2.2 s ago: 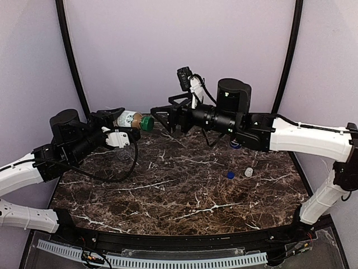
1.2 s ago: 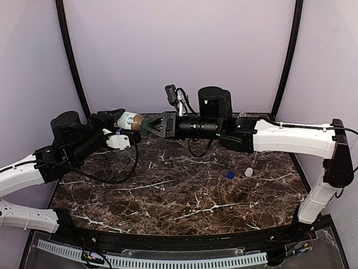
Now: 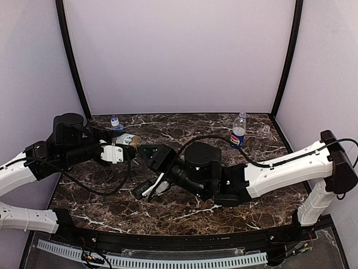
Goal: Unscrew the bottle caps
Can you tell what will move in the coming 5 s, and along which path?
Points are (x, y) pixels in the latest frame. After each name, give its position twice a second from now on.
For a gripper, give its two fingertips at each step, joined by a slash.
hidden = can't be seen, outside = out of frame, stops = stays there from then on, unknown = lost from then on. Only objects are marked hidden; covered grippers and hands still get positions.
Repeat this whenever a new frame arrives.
glass coffee bottle with brown and white label: (121, 141) (116, 134) (114, 142) (116, 149) (115, 150) (117, 152) (117, 154) (117, 154) (123, 151) (164, 133) (197, 138)
green bottle cap: (145, 148) (179, 125) hidden hidden (201, 175) stops
robot's left gripper: (125, 132)/(126, 146) (121, 128)/(124, 142) (114, 139)/(120, 151) (115, 145)/(120, 157) (116, 146)/(121, 158) (119, 148)/(122, 161) (121, 151)/(123, 164) (121, 151)/(123, 164) (119, 144)/(124, 170) (109, 152)/(121, 170) (94, 152)/(109, 163)
robot's right gripper: (146, 154)/(141, 148) (173, 113)/(179, 101) (195, 163)/(202, 159) (198, 178)/(204, 174) (195, 178)/(206, 170) (165, 123)/(178, 104) (121, 143)/(128, 118) (118, 147)/(121, 133) (118, 145)/(121, 136) (171, 117)/(179, 113) (194, 126)/(201, 123)

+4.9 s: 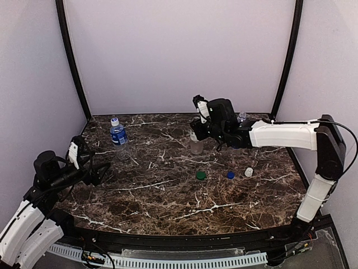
glass coffee bottle with brown and white label: (196, 137) (198, 145) (198, 145) (198, 145) (198, 145) (198, 145) (198, 145) (198, 145) (198, 145) hidden hidden
clear plastic bottle with blue label: (120, 140) (120, 140) (120, 140) (120, 140) (120, 140) (120, 140) (120, 142) (120, 136) (121, 130) (125, 125) (135, 106)
white bottle cap with blue top: (115, 121) (115, 121) (115, 121) (115, 121) (115, 121) (115, 121) (114, 122) (110, 113) (107, 102) (116, 94) (136, 72)
robot's left gripper: (95, 152)/(110, 164) (93, 151)/(108, 162) (93, 151)/(107, 162) (90, 151)/(104, 157) (93, 118)/(108, 125) (109, 119)/(122, 125) (117, 118)/(120, 120) (122, 107)/(125, 112) (115, 99)/(114, 105) (117, 93)/(116, 98) (116, 89)/(121, 101)
robot's right gripper: (192, 124)/(200, 121) (195, 134)/(202, 131) (188, 136)/(207, 128) (187, 113)/(207, 103) (184, 115)/(200, 104) (181, 122)/(197, 111) (181, 126)/(198, 114) (166, 141)/(180, 121) (126, 154)/(139, 132) (123, 151)/(129, 139) (128, 130)/(136, 121)

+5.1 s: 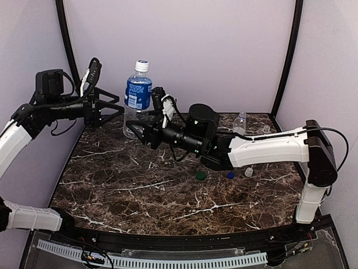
clear plastic bottle with blue label: (138, 101) (125, 110) (115, 120) (115, 134) (113, 147) (111, 158) (111, 158) (112, 159) (113, 175) (113, 195) (116, 192)
white bottle cap with blue top: (142, 66) (128, 75) (117, 85) (118, 103) (125, 128) (131, 148) (132, 150) (133, 152) (135, 168) (136, 192) (132, 181)
robot's left gripper: (119, 99)/(123, 110) (123, 112)/(125, 122) (120, 119)/(123, 128) (119, 134)/(123, 142) (112, 153)/(118, 164) (109, 150)/(115, 160) (109, 150)/(115, 160) (110, 152)/(116, 163) (121, 174)/(123, 185) (123, 194)/(122, 205) (125, 189)/(125, 200)
robot's right gripper: (127, 124)/(136, 116) (117, 134)/(124, 127) (108, 140)/(115, 133) (117, 156)/(132, 138) (136, 137)/(153, 125) (126, 146)/(139, 141) (126, 148)/(136, 147) (131, 153)/(133, 152) (133, 175)/(135, 168) (139, 194)/(134, 189) (144, 188)/(126, 179)

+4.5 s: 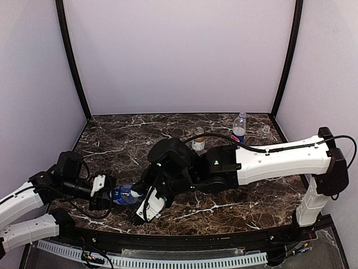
clear plastic bottle with blue label: (113, 195) (116, 192) (114, 173) (112, 168) (112, 168) (113, 169) (112, 177) (113, 183) (113, 181) (113, 178) (114, 175)
white bottle cap with blue top: (136, 192) (132, 181) (132, 159) (127, 154) (127, 153) (128, 155) hidden hidden hidden hidden (128, 165)
robot's left gripper: (123, 193)/(122, 205) (125, 191)/(125, 202) (121, 168)/(126, 179) (115, 162)/(121, 172) (115, 162)/(120, 172) (115, 164)/(120, 175) (120, 173)/(124, 185) (122, 177)/(124, 189) (121, 177)/(124, 187) (120, 174)/(123, 183) (119, 172)/(123, 181)
robot's right gripper: (139, 195)/(133, 190) (143, 187)/(128, 180) (129, 183)/(126, 148) (123, 147)/(140, 139) (122, 153)/(131, 151) (124, 155)/(128, 154) (125, 176)/(126, 168) (135, 189)/(129, 184) (139, 189)/(116, 179) (113, 180)/(115, 140) (120, 160)/(138, 153)

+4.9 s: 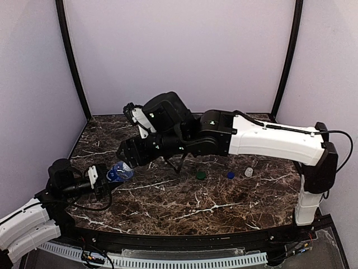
clear plastic bottle with blue label: (114, 175) (114, 175) (114, 177) (114, 179) (114, 182) (114, 180) (114, 173) (113, 169) (113, 168) (115, 167) (139, 157)
white bottle cap with blue top: (128, 165) (128, 166) (129, 169) (131, 175) (133, 181) hidden (284, 146) hidden hidden hidden hidden
robot's left gripper: (119, 172)/(123, 181) (119, 172)/(122, 181) (121, 176)/(123, 185) (121, 180)/(123, 188) (120, 178)/(122, 186) (121, 178)/(123, 185) (120, 174)/(122, 181) (117, 167)/(120, 174) (117, 167)/(119, 174) (115, 163)/(120, 177) (113, 157)/(122, 183)
robot's right gripper: (118, 154)/(137, 146) (125, 165)/(133, 163) (127, 180)/(129, 172) (134, 189)/(128, 184) (134, 183)/(127, 182) (132, 184)/(113, 165) (123, 173)/(128, 133) (123, 159)/(134, 132) (116, 164)/(122, 150) (114, 156)/(117, 150) (139, 143)/(144, 138)

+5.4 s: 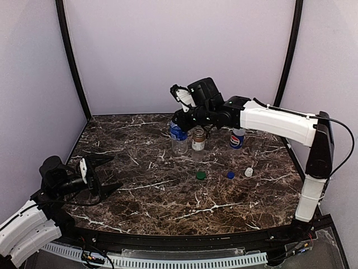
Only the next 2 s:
clear plastic bottle with blue label: (178, 134) (171, 142) (166, 147) stops
robot's right gripper: (173, 120)/(179, 117) (162, 130)/(167, 128) (158, 134)/(171, 127) (155, 134)/(173, 124) (232, 87)/(254, 87)

